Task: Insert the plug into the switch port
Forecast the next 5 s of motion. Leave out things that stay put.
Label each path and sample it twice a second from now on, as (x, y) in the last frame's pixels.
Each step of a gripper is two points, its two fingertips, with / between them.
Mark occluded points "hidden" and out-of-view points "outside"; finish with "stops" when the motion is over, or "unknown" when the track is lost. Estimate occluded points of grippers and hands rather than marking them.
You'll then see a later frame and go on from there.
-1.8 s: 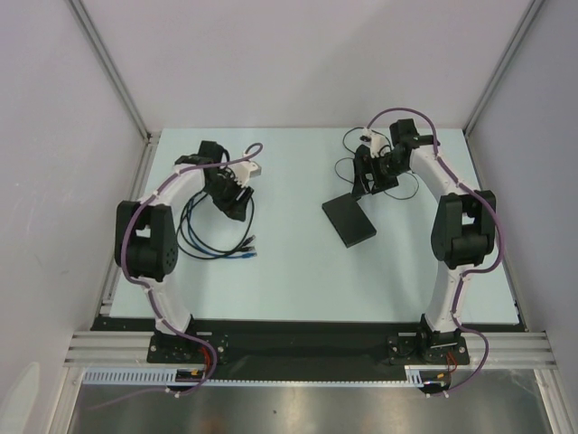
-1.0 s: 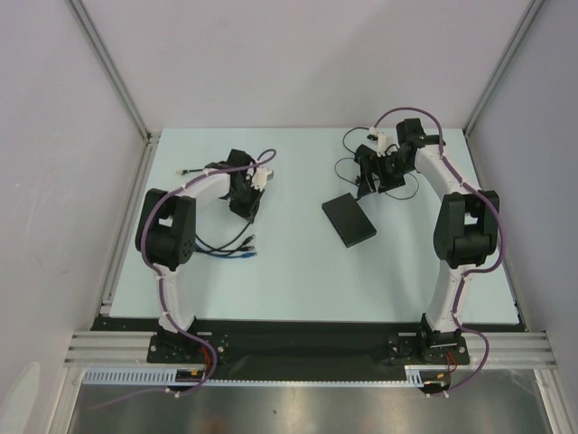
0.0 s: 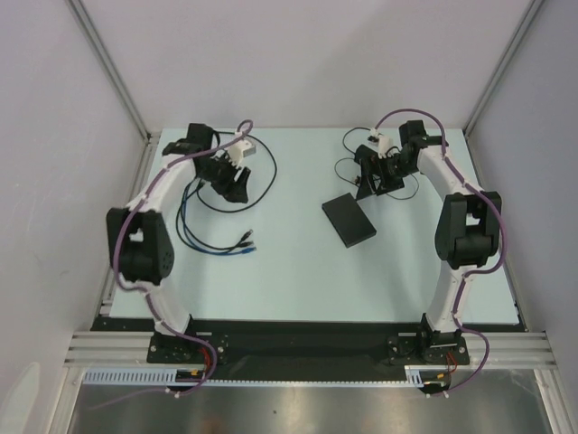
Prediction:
blue ethernet cable: (191, 231) (191, 231) (191, 231) (191, 232) (192, 232) (195, 230) (202, 227) (207, 228) (210, 227) (214, 224) (221, 218)
robot's left gripper: (238, 191)/(248, 202) (230, 256)/(232, 266) (238, 246)/(239, 256) (240, 247)/(239, 253) (236, 260)/(236, 268) (239, 262)/(239, 262) (247, 229)/(247, 229) (250, 214)/(250, 214) (251, 212)/(251, 212) (265, 219)/(265, 219) (271, 210)/(271, 210)
robot's right gripper: (358, 197)/(376, 194) (355, 199)/(372, 195) (354, 203)/(371, 198) (357, 203)/(374, 199) (357, 203)/(374, 199) (356, 202)/(372, 198) (341, 185)/(353, 184) (318, 177)/(325, 177) (297, 182)/(304, 182) (289, 186)/(297, 186) (288, 197)/(296, 196)

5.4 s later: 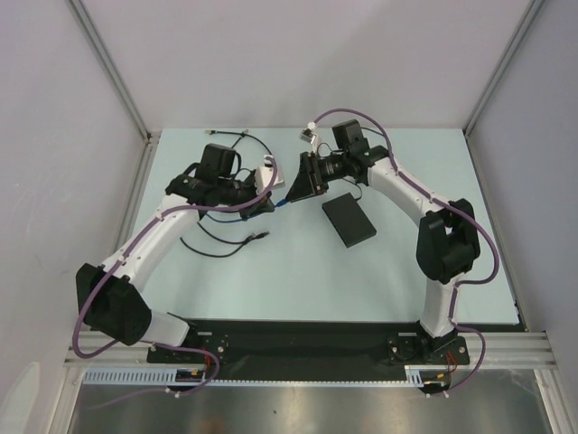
blue ethernet cable: (224, 214) (226, 212) (233, 201) (231, 208) (235, 230) (230, 231) (231, 241) (245, 254) (257, 264) stops
robot's left gripper: (274, 209)/(274, 209) (265, 191)/(269, 200) (250, 157)/(253, 170) (264, 171)/(264, 190) (277, 190)/(276, 205) (282, 195)/(281, 203) (286, 200)/(286, 200) (299, 199)/(299, 199) (307, 213)/(307, 213) (309, 218)/(309, 218) (312, 219)/(312, 219)
robot's right gripper: (286, 200)/(290, 200) (285, 186)/(285, 186) (292, 179)/(292, 179) (294, 188)/(294, 188) (295, 192)/(295, 192) (296, 196)/(296, 196) (300, 200)/(298, 189) (353, 192)/(363, 165) (358, 194)/(369, 192) (353, 197)/(363, 198) (352, 203)/(360, 205)

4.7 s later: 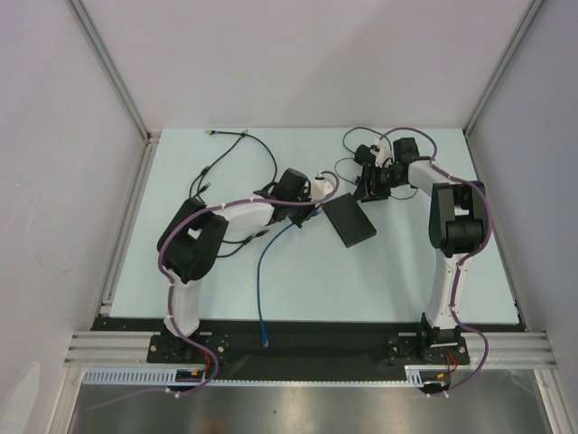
robot's left gripper: (309, 218)/(309, 218) (313, 218)/(313, 218) (314, 218)/(314, 218) (315, 218)/(315, 218) (315, 217)/(315, 217) (316, 219)/(316, 219) (321, 209)/(321, 209) (316, 215)/(316, 215) stops

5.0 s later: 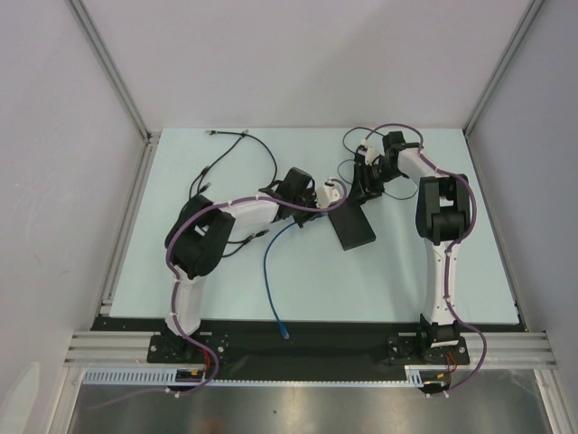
black network switch: (351, 222) (351, 222) (351, 222) (351, 223) (350, 223) (349, 223) (348, 223) (348, 222) (348, 222) (347, 223) (341, 227)
robot's left gripper: (315, 219)/(315, 219) (315, 220)/(315, 220) (315, 218)/(315, 218) (316, 217)/(316, 217) (317, 219)/(317, 219) (318, 219)/(318, 219) (318, 217)/(318, 217) (318, 217)/(318, 217) (316, 216)/(316, 216) (315, 217)/(315, 218) (317, 202)/(321, 216)
robot's right gripper: (348, 202)/(355, 202) (348, 201)/(355, 203) (348, 201)/(355, 203) (348, 201)/(355, 203) (348, 202)/(354, 203) (349, 202)/(354, 204) (348, 201)/(353, 202) (348, 201)/(353, 202) (347, 199)/(352, 201) (348, 199)/(352, 201) (336, 200)/(345, 205)

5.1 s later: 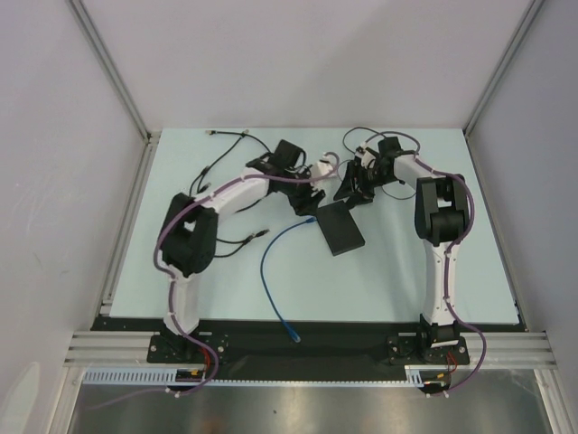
short black cable: (205, 228) (205, 228) (204, 228) (204, 226) (211, 211) (227, 201) (209, 186) (197, 172) (192, 161) (178, 166) (207, 188)
long black cable: (188, 206) (188, 206) (189, 206) (193, 203) (208, 200) (228, 199) (230, 199) (230, 198) (232, 189) (214, 188) (221, 210)
curved black cable: (269, 180) (269, 180) (269, 180) (269, 180) (273, 179) (288, 175) (287, 176) (283, 177) (282, 176) (269, 182) (281, 190)
robot's left gripper: (310, 198)/(315, 213) (238, 224)/(246, 239) (234, 241)/(241, 252) (241, 247)/(241, 247) (248, 202)/(248, 202) (254, 190)/(254, 190) (229, 166)/(229, 166) (205, 131)/(205, 131) (196, 114)/(196, 114) (185, 117)/(185, 117) (217, 140)/(217, 140)
robot's right gripper: (335, 199)/(346, 205) (345, 191)/(359, 196) (350, 187)/(364, 189) (354, 185)/(369, 188) (350, 164)/(362, 166) (331, 154)/(340, 152) (321, 148)/(327, 143) (318, 149)/(325, 144) (317, 146)/(323, 141) (313, 143)/(319, 138) (307, 135)/(312, 127)

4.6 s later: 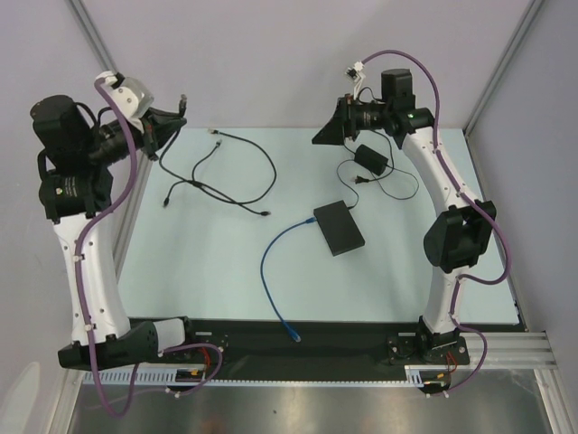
short black cable: (174, 168) (215, 193) (231, 202) (236, 209) (243, 217) (247, 226) (231, 204) (212, 171) (225, 189) (237, 227) (240, 241)
long black cable: (210, 188) (224, 216) (245, 220) (248, 222) (248, 223) (248, 225) (247, 220) (246, 216) stops
curved black cable: (266, 184) (285, 192) (293, 192) (294, 194) stops
robot's left gripper: (185, 118)/(185, 118) (224, 145)/(224, 145) (241, 159)/(241, 159) (251, 173)/(251, 173) (263, 201)/(263, 201) (266, 206)/(266, 206) (265, 201)/(268, 203) (199, 169)/(216, 178) (213, 167)/(227, 188) (261, 194)/(262, 211) (282, 219)/(280, 230)
robot's right gripper: (312, 141)/(318, 136) (306, 135)/(311, 124) (289, 148)/(288, 122) (273, 166)/(267, 138) (284, 189)/(273, 167) (280, 200)/(268, 183) (269, 190)/(269, 190) (272, 153)/(272, 153) (284, 180)/(284, 180) (293, 213)/(293, 213) (292, 217)/(292, 217)

